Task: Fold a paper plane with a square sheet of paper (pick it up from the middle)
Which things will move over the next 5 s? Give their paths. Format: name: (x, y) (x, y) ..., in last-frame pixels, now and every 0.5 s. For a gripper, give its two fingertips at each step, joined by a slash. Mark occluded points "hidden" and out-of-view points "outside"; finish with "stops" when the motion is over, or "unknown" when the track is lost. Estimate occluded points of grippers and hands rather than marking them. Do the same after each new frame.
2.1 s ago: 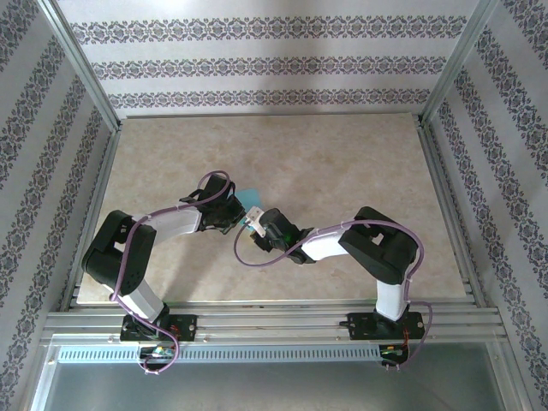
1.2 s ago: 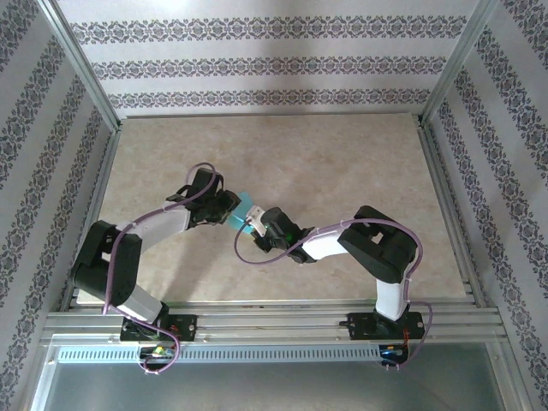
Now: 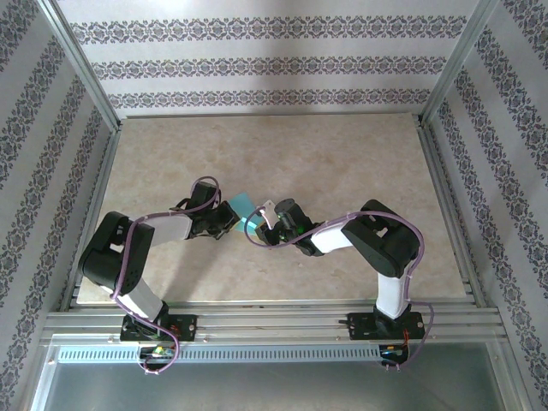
robot's left gripper: (238, 222)/(238, 221) (237, 224)/(238, 223) (236, 224)/(238, 222) (236, 224)/(239, 222) (236, 224)/(239, 221) (235, 223)/(239, 220) (241, 218)/(246, 214) (243, 223)/(252, 215) stops

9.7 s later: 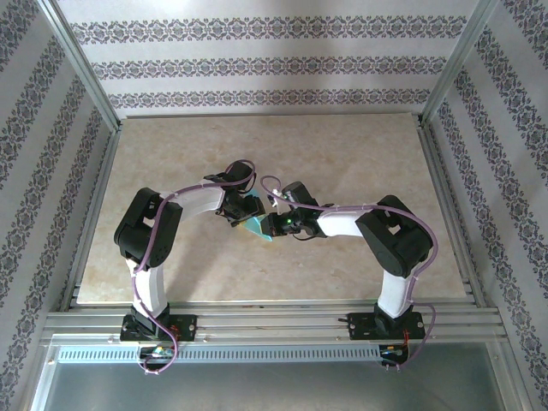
robot's left gripper: (243, 225)/(259, 219) (244, 225)/(259, 219) (244, 225)/(259, 219) (242, 210)/(258, 203) (250, 205)/(257, 201) (257, 210)/(261, 208) stops

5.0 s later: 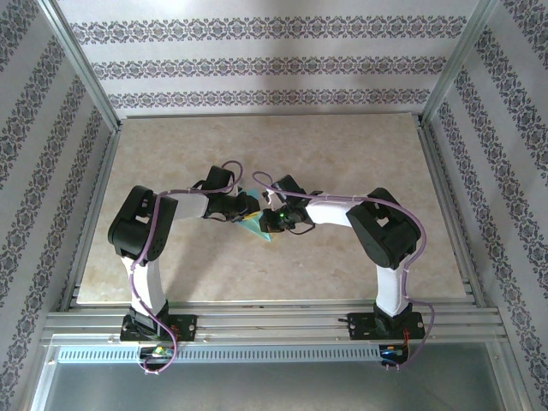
robot's right gripper: (261, 229)/(262, 229) (263, 229)/(264, 229) (264, 230)/(265, 230) (266, 230)/(266, 230) (261, 217)/(261, 217) (257, 223)/(257, 222) (260, 226)/(260, 226) (269, 239)/(269, 239) (270, 230)/(270, 230) (260, 225)/(260, 225) (261, 227)/(262, 227)

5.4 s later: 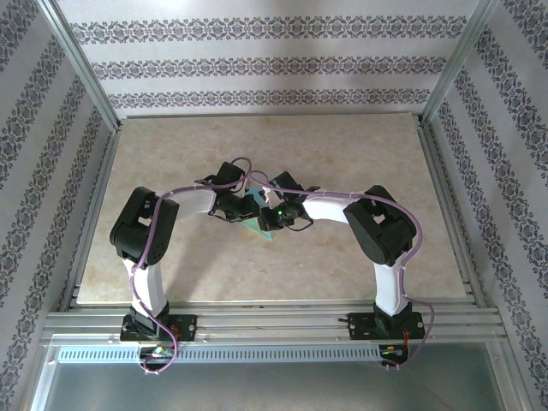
folded turquoise paper: (252, 211) (252, 209) (251, 209) (251, 208) (250, 208) (251, 208) (250, 209) (252, 211) (250, 209) (241, 203) (232, 197)
robot's left gripper: (255, 217)/(258, 216) (253, 213)/(256, 212) (241, 199)/(244, 198) (224, 185)/(228, 184) (235, 185)/(240, 183) (245, 195)/(249, 193) (226, 185)/(231, 184) (220, 185)/(230, 180) (243, 213)/(250, 206) (254, 206)/(257, 203) (253, 199)/(254, 199)
robot's right gripper: (261, 227)/(262, 227) (262, 226)/(262, 225) (262, 225)/(262, 225) (262, 226)/(262, 226) (262, 226)/(262, 226) (262, 226)/(262, 226) (262, 226)/(262, 226) (261, 203)/(268, 203) (271, 203)/(281, 204) (274, 201)/(289, 203) (291, 185)/(311, 188)

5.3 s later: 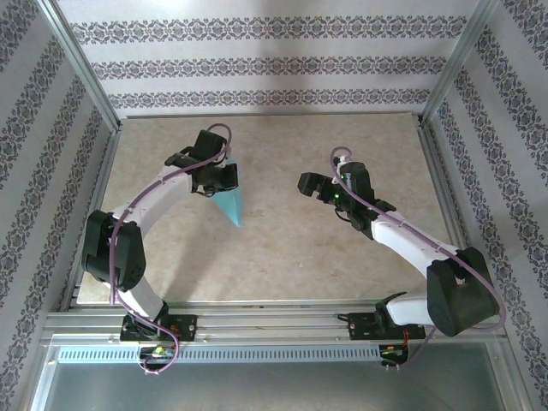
folded turquoise paper: (227, 193) (203, 193) (208, 193) hidden hidden hidden (235, 209) stops
robot's left gripper: (235, 184)/(235, 184) (218, 193)/(218, 193) (226, 203)/(226, 203) (229, 205)/(236, 211) (266, 216)/(279, 220) (215, 219)/(226, 219) (211, 222)/(217, 222) (211, 222)/(216, 222) (212, 221)/(216, 221) stops
robot's right gripper: (302, 179)/(326, 186) (305, 182)/(329, 189) (308, 186)/(332, 194) (308, 186)/(332, 195) (308, 187)/(331, 197) (298, 188)/(320, 197) (278, 194)/(299, 203) (243, 211)/(255, 219) (241, 218)/(248, 224) (242, 216)/(245, 219) (241, 213)/(242, 214)

